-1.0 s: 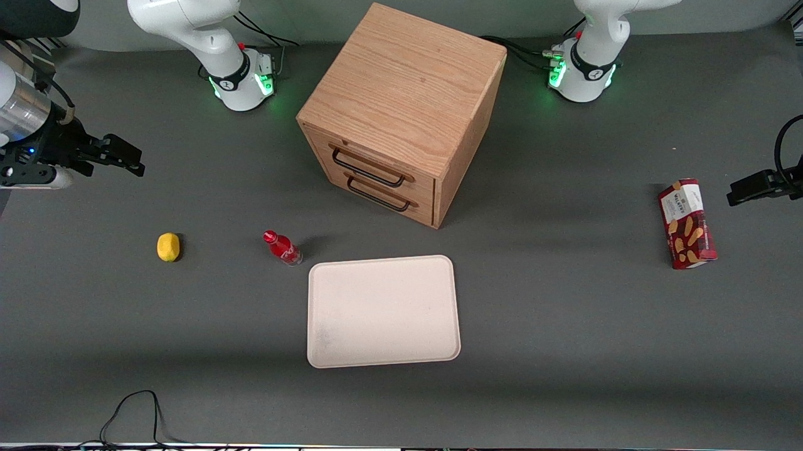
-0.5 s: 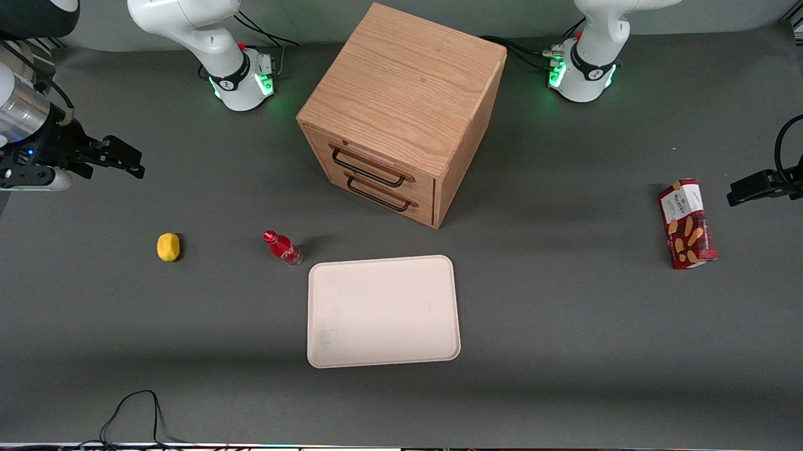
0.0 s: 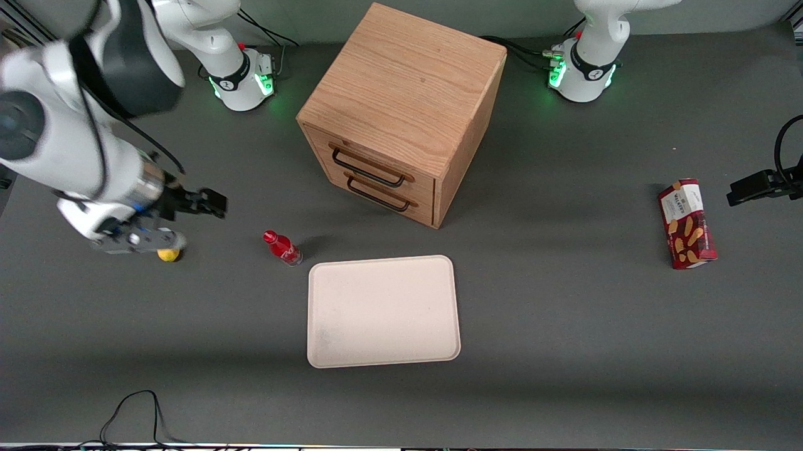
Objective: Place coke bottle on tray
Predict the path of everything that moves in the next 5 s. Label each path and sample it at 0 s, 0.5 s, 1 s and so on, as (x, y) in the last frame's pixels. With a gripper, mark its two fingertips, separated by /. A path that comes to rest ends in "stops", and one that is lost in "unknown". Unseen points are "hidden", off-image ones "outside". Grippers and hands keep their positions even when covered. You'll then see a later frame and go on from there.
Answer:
red coke bottle: (282, 247) (282, 247) (282, 247) (282, 247) (282, 247) (282, 247) (270, 251) (285, 281) (302, 313) (316, 333) (324, 341)
gripper: (177, 217)/(222, 215) (236, 257)/(276, 256) (249, 249)/(286, 248) (251, 240)/(287, 239) (258, 243)/(285, 242) (268, 243)/(281, 242) (253, 243)/(267, 242) (233, 254)/(249, 253) (281, 306)/(296, 304) (297, 331)/(311, 329) (303, 336)/(318, 333)

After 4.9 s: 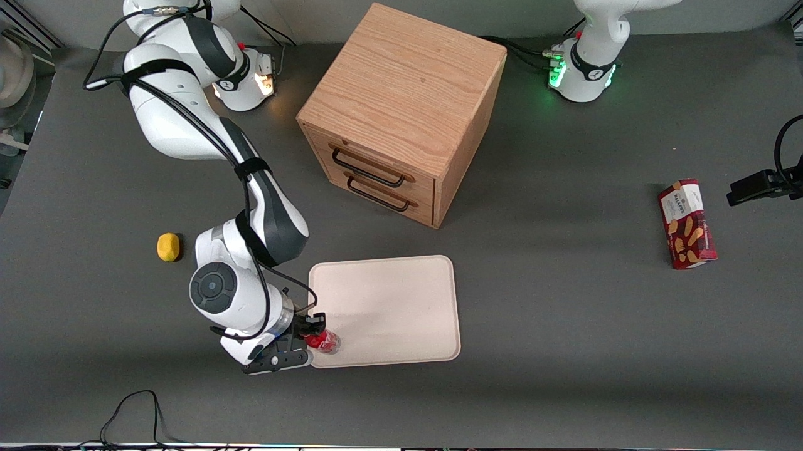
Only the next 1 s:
gripper: (304, 335)/(317, 333) (290, 339)/(327, 332) (266, 320)/(306, 313)

